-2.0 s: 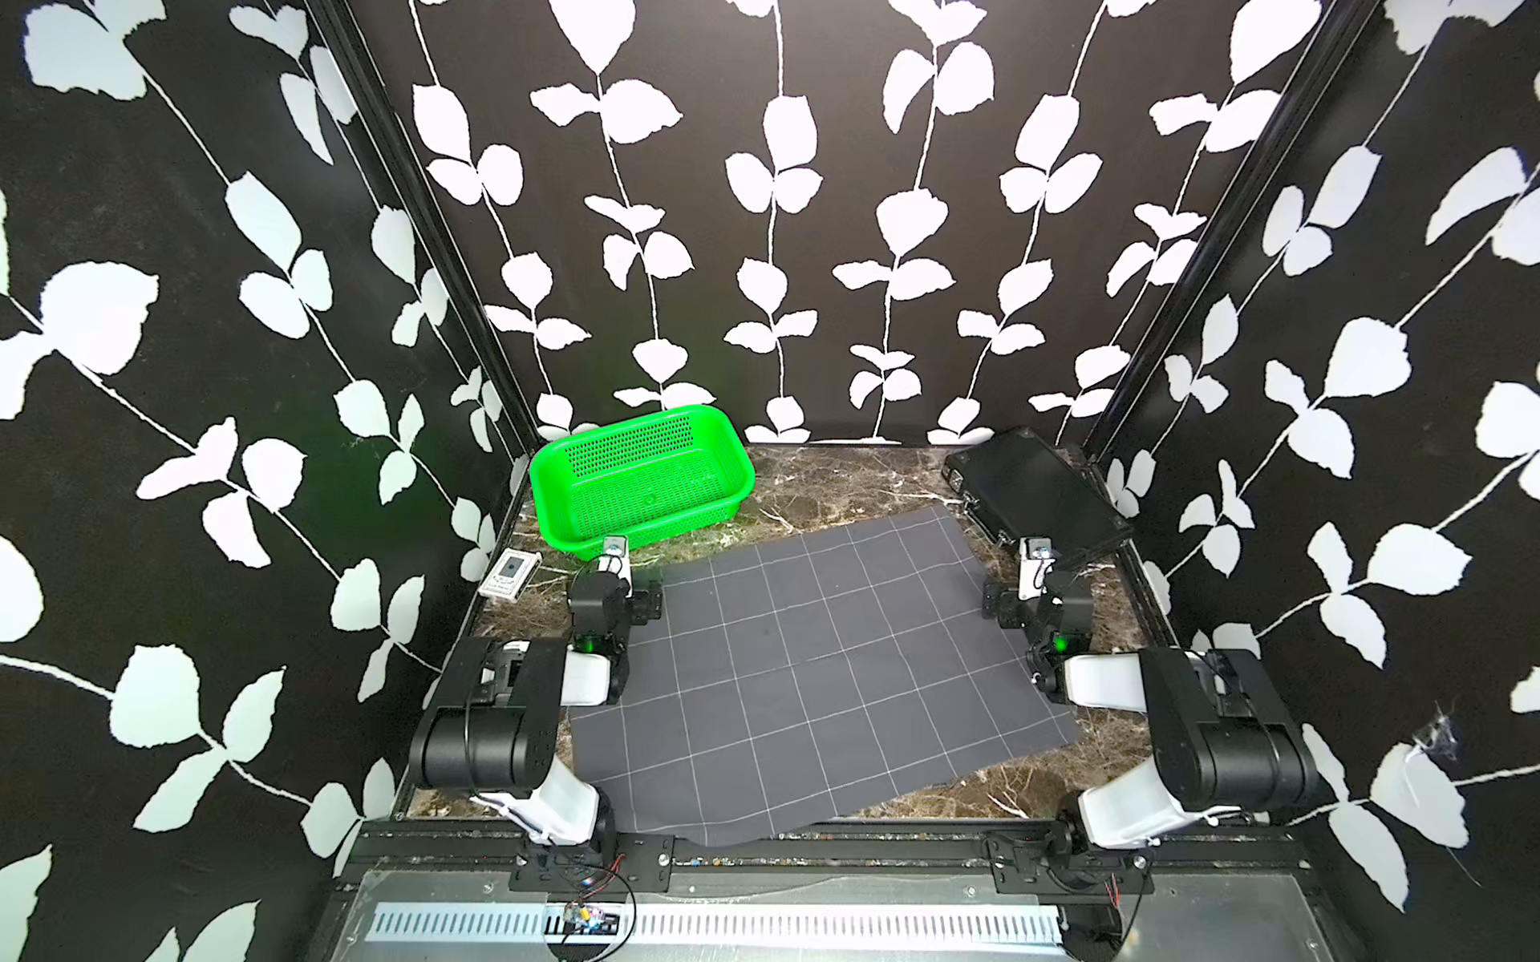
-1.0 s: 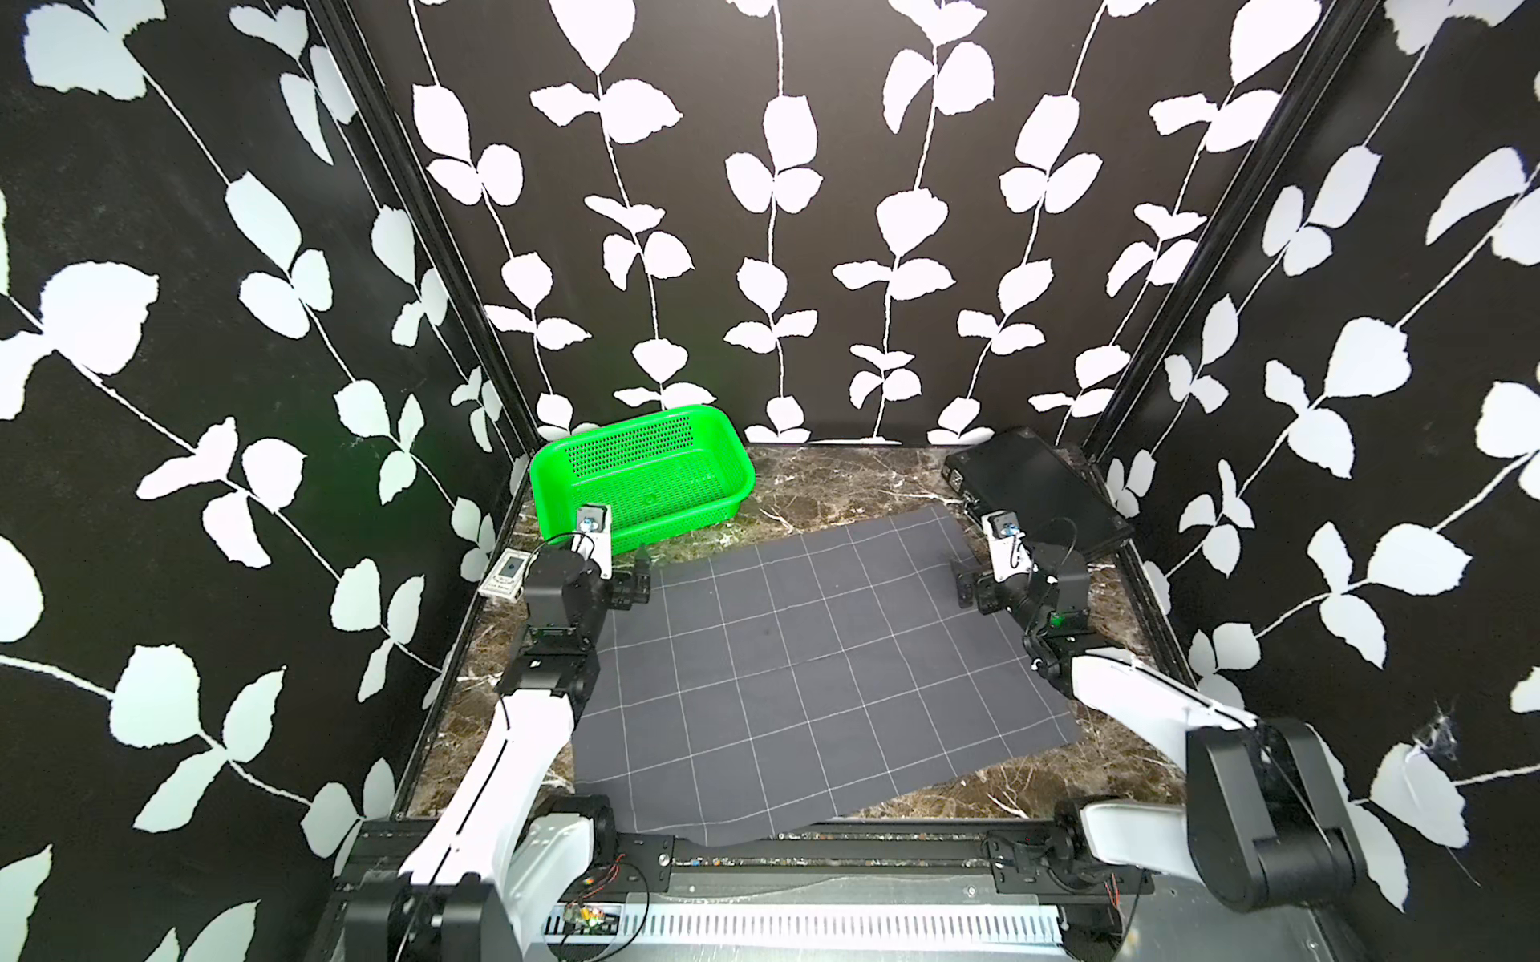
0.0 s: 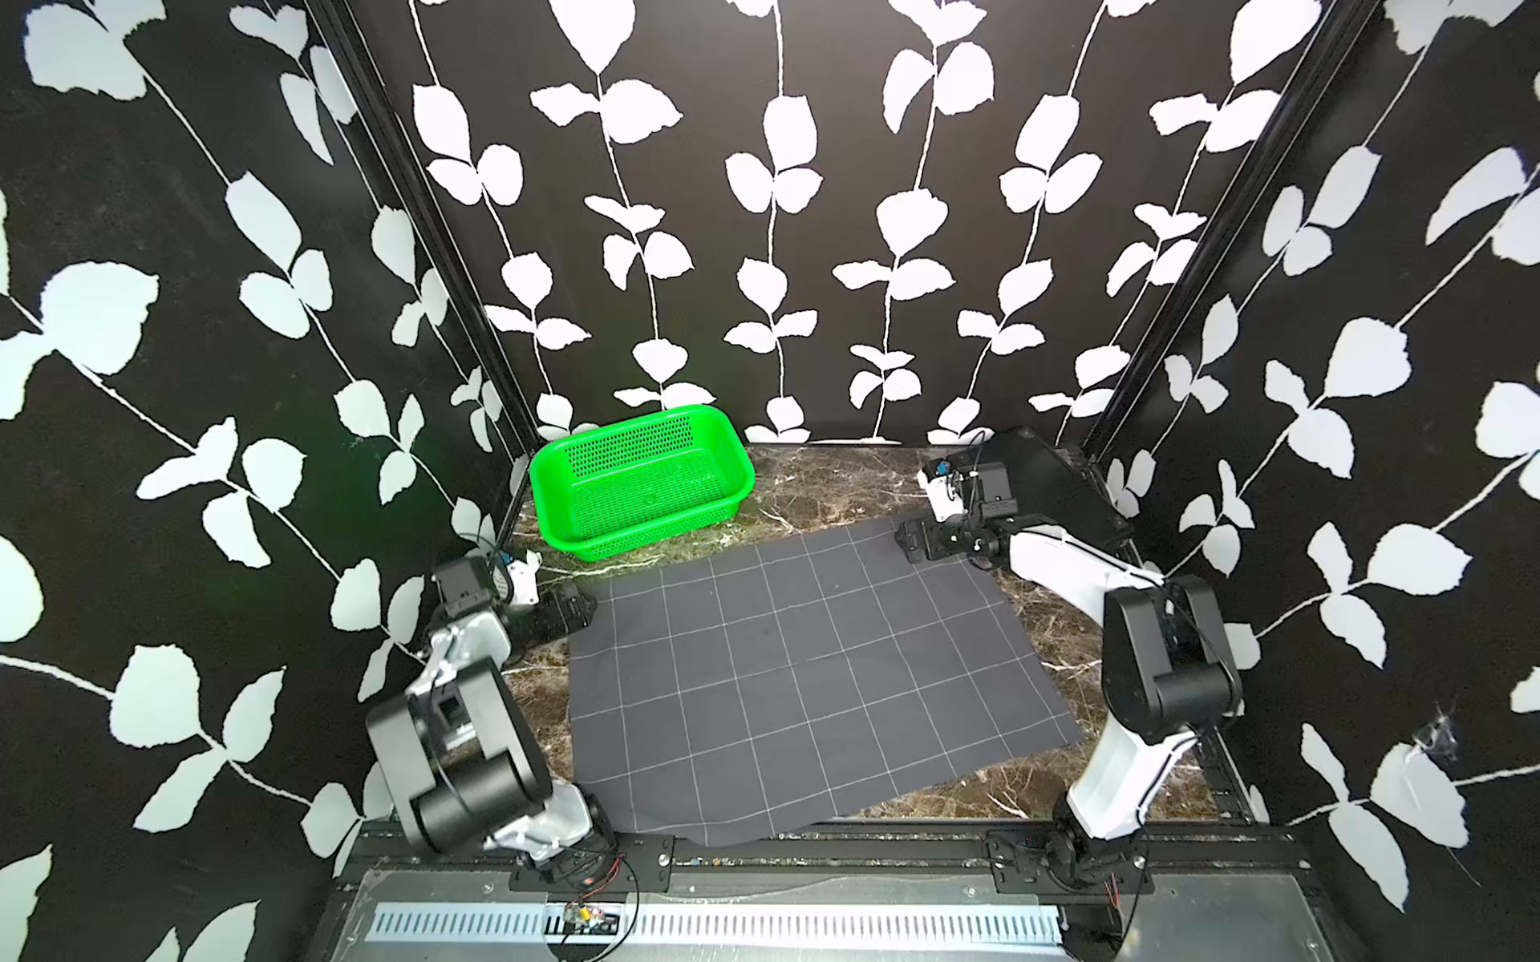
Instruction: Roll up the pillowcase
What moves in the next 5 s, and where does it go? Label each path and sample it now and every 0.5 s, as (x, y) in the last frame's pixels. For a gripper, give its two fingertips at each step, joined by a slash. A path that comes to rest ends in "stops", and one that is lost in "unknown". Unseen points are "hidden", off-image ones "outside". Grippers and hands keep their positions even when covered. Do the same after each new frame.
gray checked pillowcase: (806, 673) (806, 673) (806, 673) (806, 673) (805, 673) (803, 673) (802, 672) (801, 671) (802, 663) (803, 648) (804, 634)
robot's left gripper: (550, 624)/(595, 604) (554, 607)/(591, 589) (566, 604)/(596, 588) (581, 600)/(599, 590) (587, 599)/(588, 599) (575, 596)/(576, 596) (574, 601)/(575, 600) (571, 597)/(572, 597) (571, 598)/(572, 598) (573, 593)/(574, 593) (565, 558)/(566, 558)
robot's right gripper: (896, 537)/(944, 523) (893, 537)/(941, 528) (895, 533)/(942, 524) (894, 539)/(939, 530) (899, 518)/(942, 511) (903, 518)/(941, 513) (903, 510)/(940, 507) (903, 503)/(936, 501) (907, 502)/(916, 502) (915, 485)/(916, 485) (982, 458)/(984, 458)

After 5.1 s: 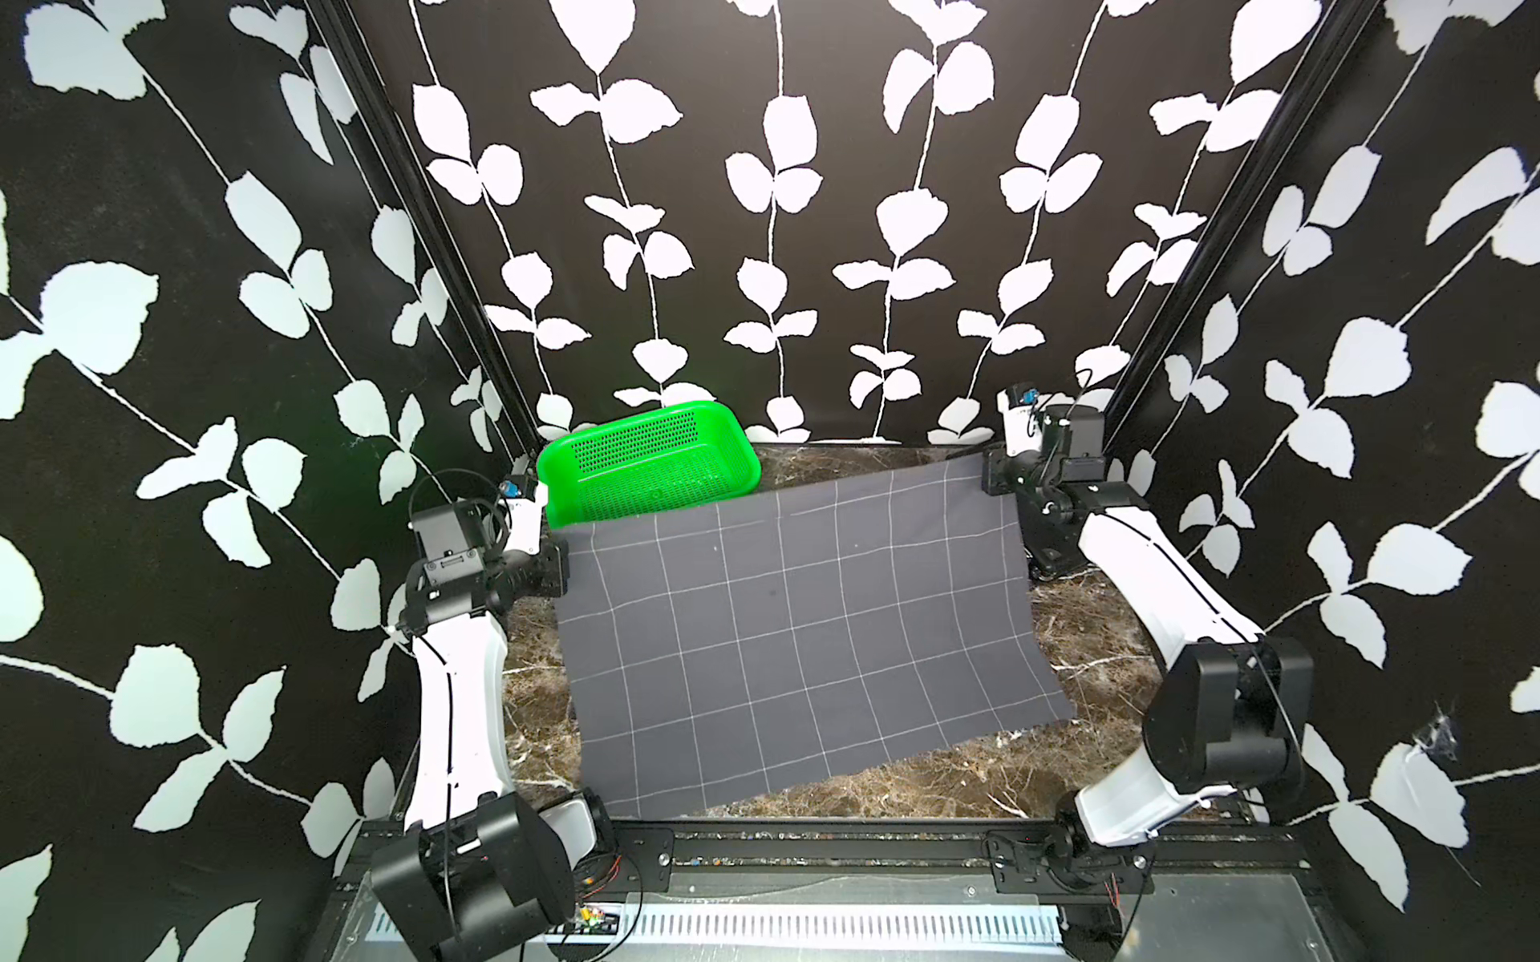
gray checked pillowcase: (804, 633) (788, 605) (785, 601) (786, 641) (789, 660) (790, 663) (791, 667) (792, 669) (792, 670) (789, 669) (778, 656)
robot's left gripper: (565, 550)/(566, 550) (570, 506)/(570, 506) (575, 514)/(576, 515) (580, 595)/(581, 595) (589, 648)/(590, 648) (590, 693)/(591, 694) (584, 707)/(592, 718) (553, 710)/(574, 741) (531, 677)/(563, 717) (661, 619)/(687, 660) (726, 635)/(752, 677)
robot's right gripper: (988, 451)/(990, 451) (970, 447)/(972, 447) (976, 474)/(978, 474) (985, 569)/(986, 568) (990, 616)/(992, 614) (1000, 658)/(1004, 653) (1013, 687)/(1021, 673) (1004, 689)/(1018, 667) (964, 651)/(987, 635) (942, 632)/(967, 620) (924, 591)/(945, 577)

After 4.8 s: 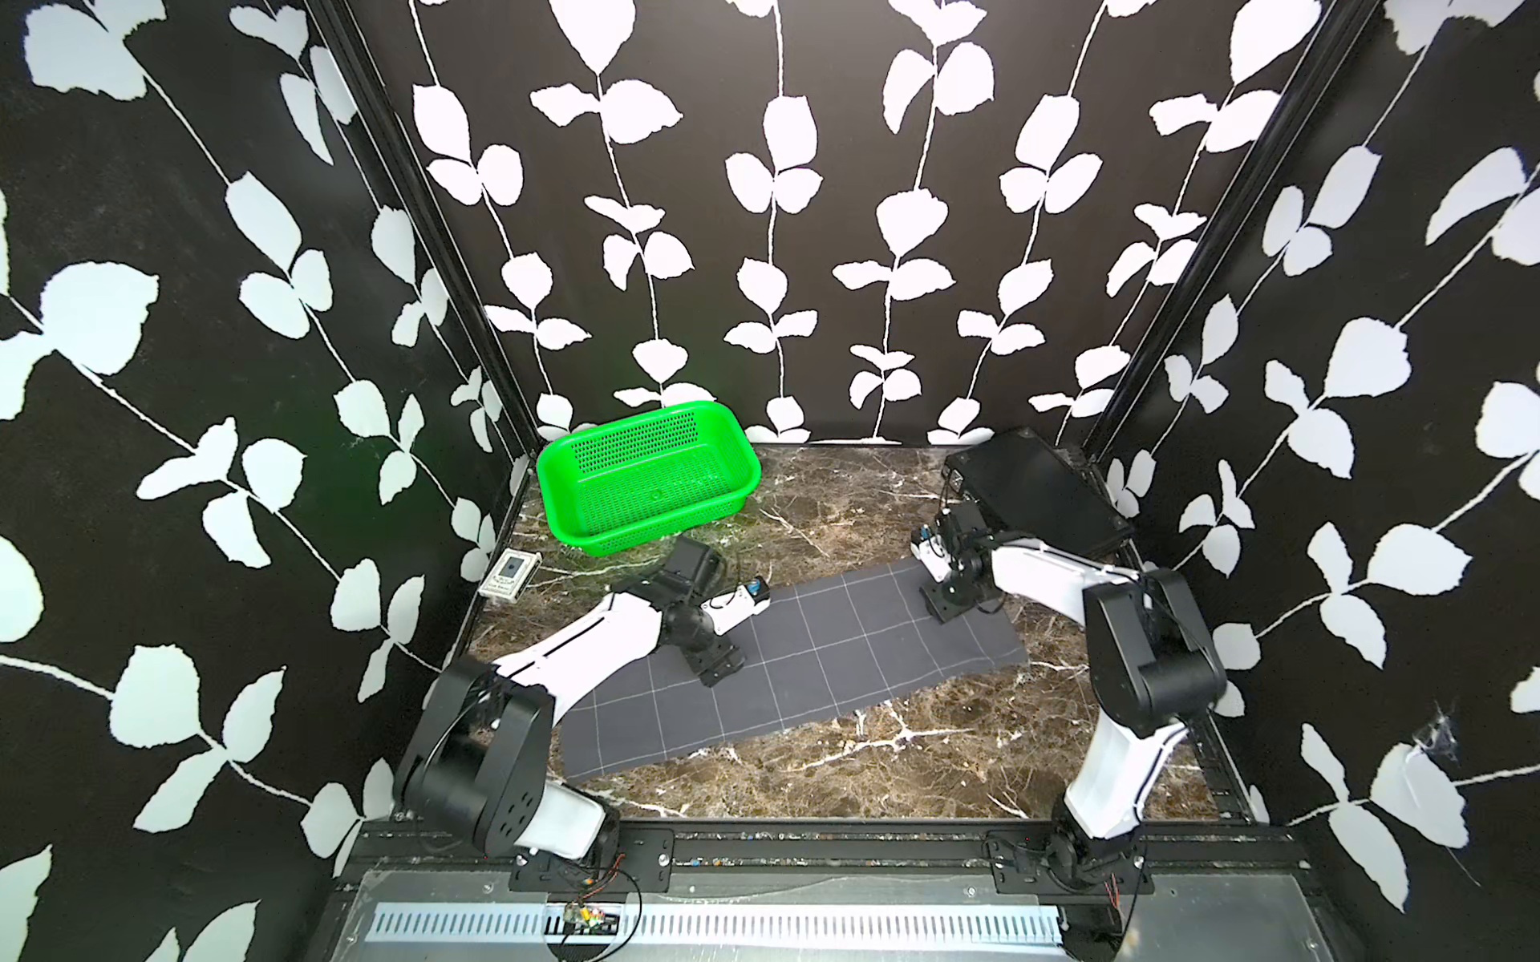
gray checked pillowcase: (777, 661) (780, 645) (790, 643) (811, 648) (816, 649) (816, 649) (816, 648) (818, 643) stops
robot's left gripper: (713, 626)/(739, 668) (753, 663)/(778, 706) (798, 665)/(826, 701) (847, 669)/(879, 699) (853, 654)/(887, 683) (779, 644)/(818, 669) (768, 661)/(807, 682) (776, 653)/(815, 671) (764, 633)/(803, 649) (711, 704)/(756, 707) (698, 745)/(732, 746)
robot's right gripper: (931, 610)/(955, 597) (907, 556)/(926, 539) (891, 524)/(909, 506) (872, 504)/(891, 483) (876, 469)/(904, 441) (903, 583)/(931, 556) (853, 632)/(879, 609) (840, 595)/(865, 572) (844, 587)/(868, 561) (811, 690)/(825, 645) (791, 794)/(793, 739)

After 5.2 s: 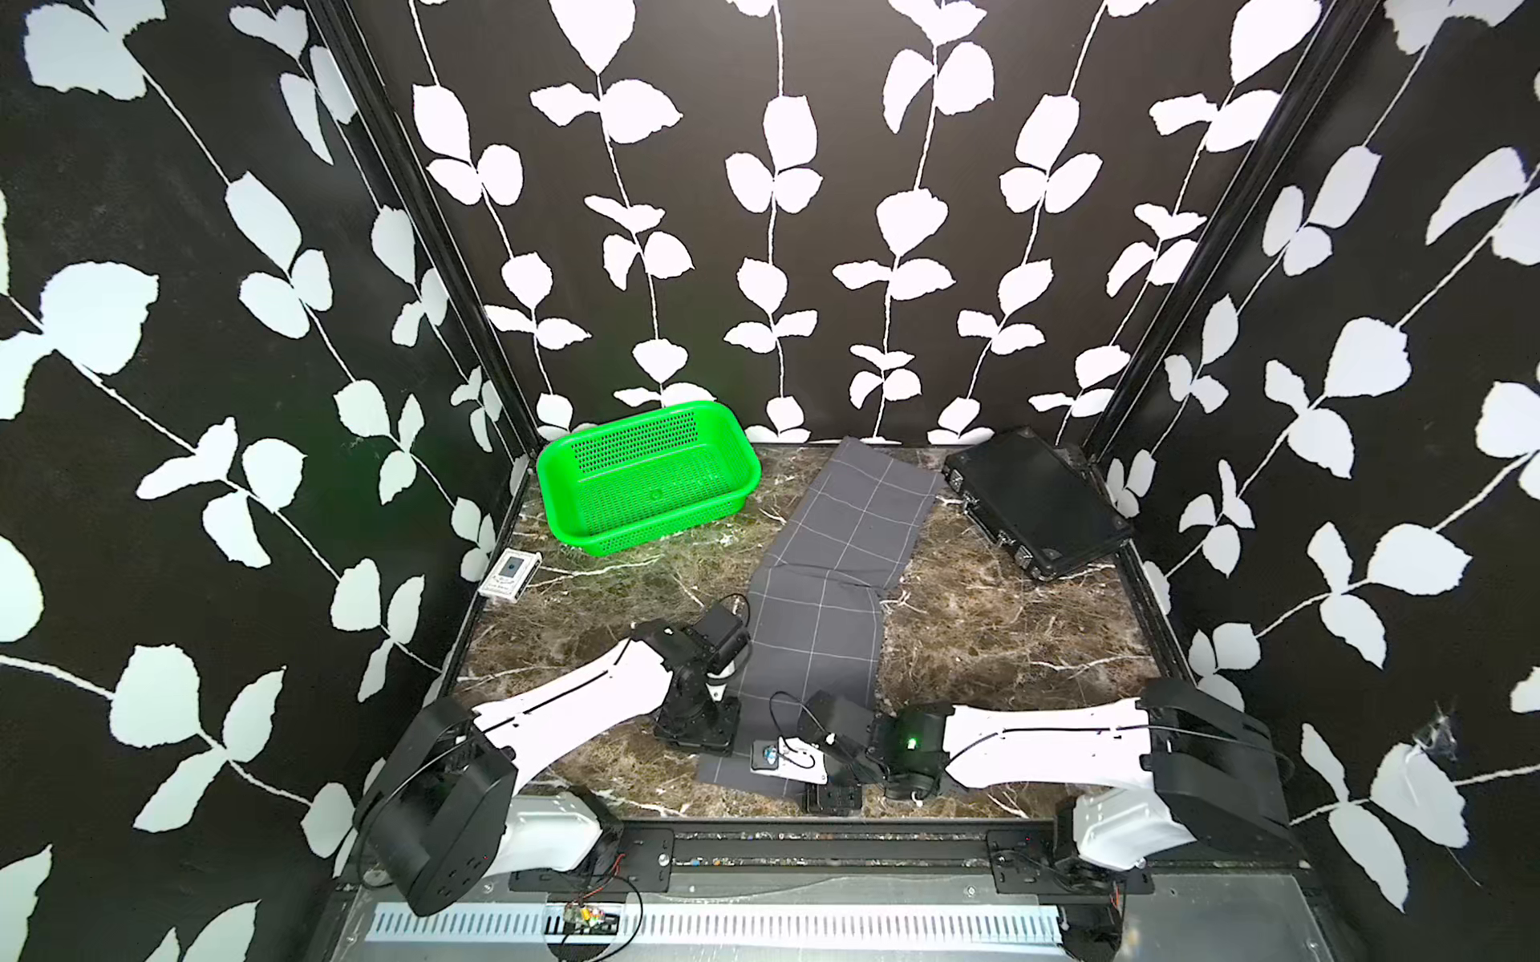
gray checked pillowcase: (821, 633) (821, 633) (821, 632) (822, 630) (818, 628) (811, 625) (811, 622) (814, 612) (820, 600) stops
robot's left gripper: (703, 751)/(730, 754) (696, 764)/(719, 767) (710, 768)/(711, 768) (713, 760)/(713, 760) (693, 758)/(694, 758) (677, 753)/(678, 753) (676, 744)/(677, 744) (669, 709)/(697, 709) (663, 693)/(708, 695) (689, 703)/(733, 705) (709, 695)/(749, 696)
robot's right gripper: (797, 798)/(797, 743) (797, 801)/(795, 746) (795, 798)/(794, 744) (788, 802)/(785, 747) (779, 818)/(771, 765) (777, 799)/(773, 767) (775, 785)/(775, 782) (769, 750)/(770, 748) (797, 717)/(798, 716) (815, 703)/(816, 702) (828, 696)/(833, 690)

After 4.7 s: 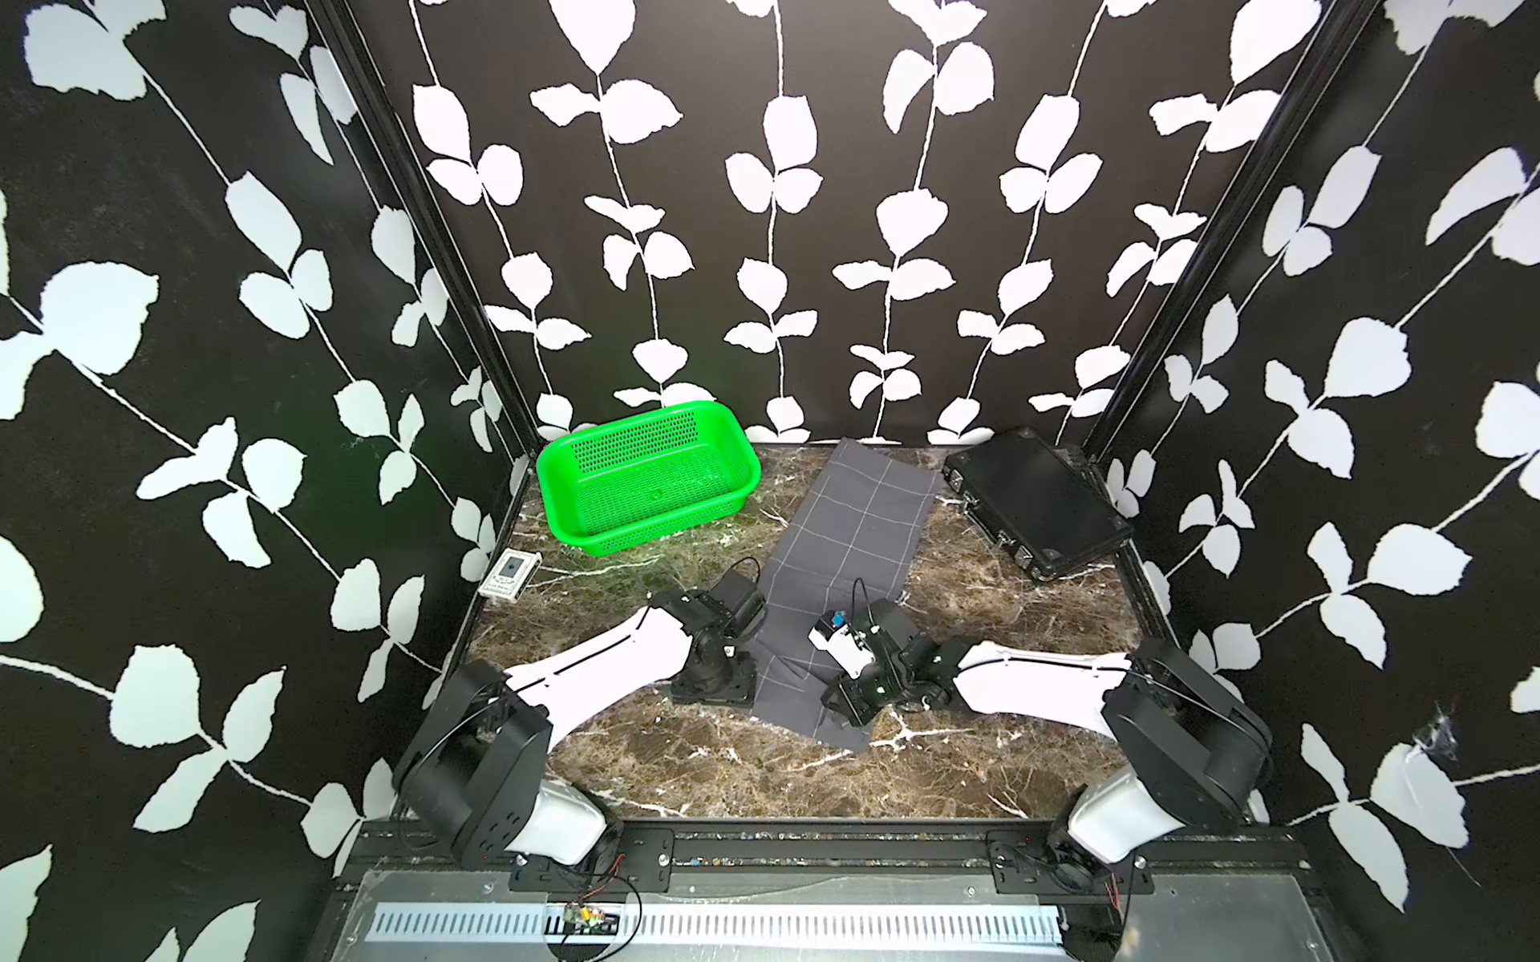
robot's left gripper: (703, 697)/(745, 699) (704, 702)/(743, 703) (681, 689)/(723, 688) (691, 675)/(724, 676) (714, 671)/(724, 672) (715, 677)/(716, 677) (700, 685)/(700, 685) (700, 690)/(700, 690) (700, 678)/(703, 678) (678, 674)/(705, 674) (695, 732)/(735, 715)
robot's right gripper: (824, 702)/(828, 698) (822, 691)/(824, 688) (807, 691)/(808, 690) (801, 691)/(802, 690) (801, 691)/(802, 690) (800, 690)/(801, 689) (792, 681)/(793, 680) (810, 686)/(817, 672) (806, 683)/(813, 667) (819, 690)/(820, 687) (825, 694)/(825, 692)

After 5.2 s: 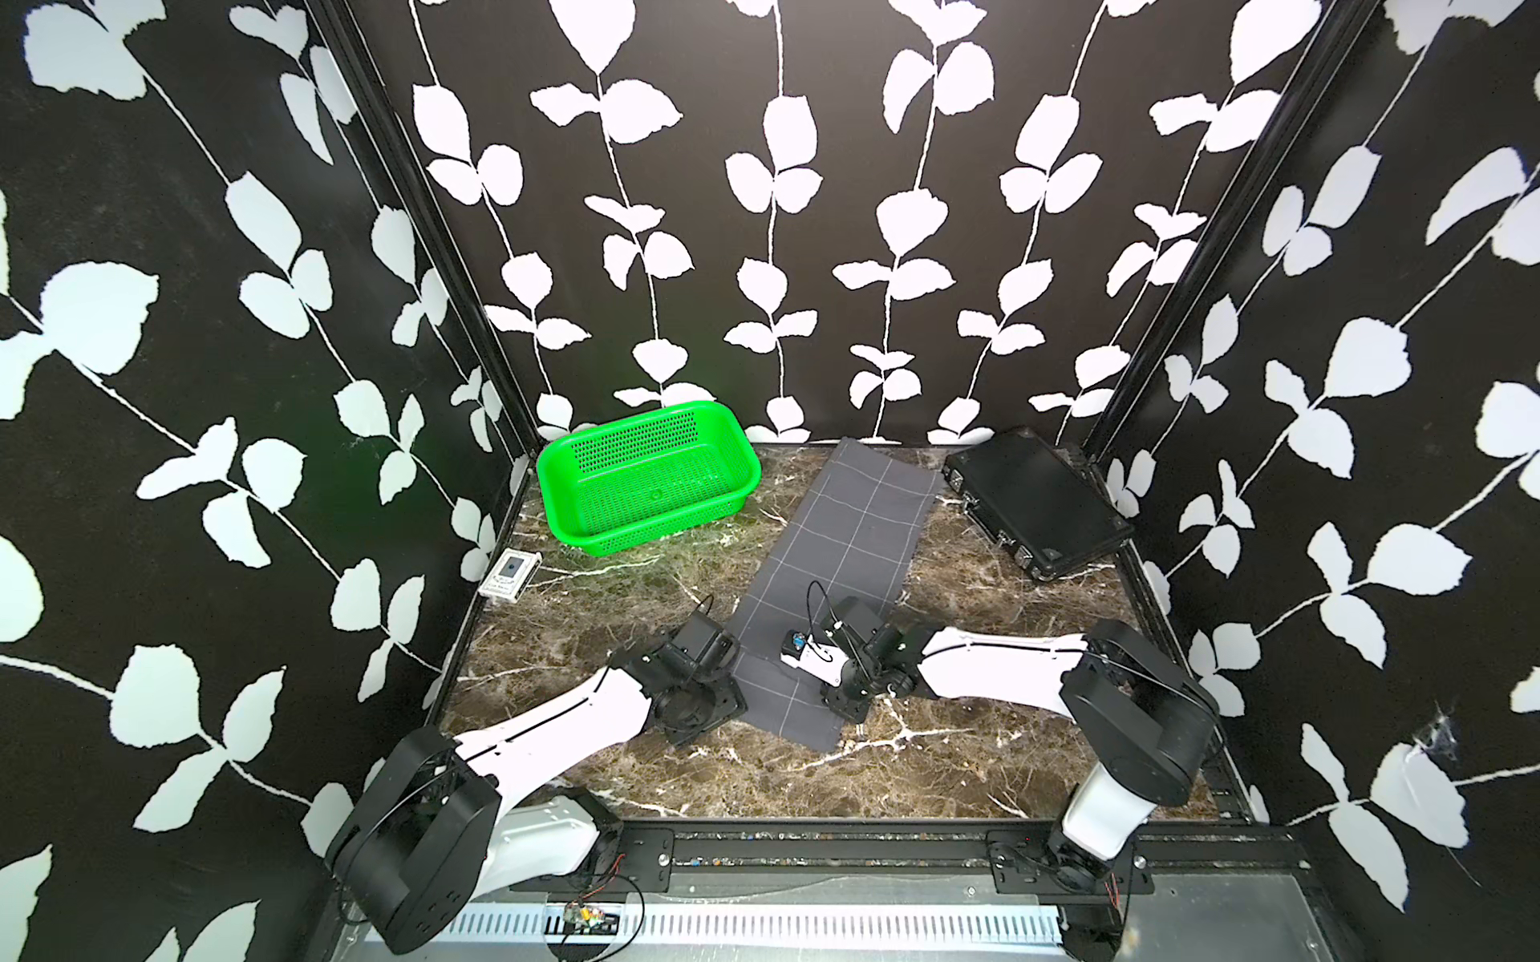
robot's left gripper: (703, 729)/(740, 706) (740, 712)/(761, 690) (741, 706)/(741, 705) (727, 709)/(729, 708) (740, 675)/(749, 672) (758, 641)/(764, 639) (767, 627)/(777, 624) (767, 619)/(785, 614) (739, 605)/(763, 601) (723, 621)/(746, 618) (726, 626)/(750, 623)
robot's right gripper: (825, 694)/(826, 692) (826, 693)/(826, 691) (827, 696)/(829, 693) (824, 684)/(831, 669) (842, 650)/(851, 636) (837, 650)/(847, 635) (842, 663)/(850, 645) (819, 671)/(826, 654) (824, 669)/(829, 654) (787, 691)/(793, 656) (776, 695)/(778, 661)

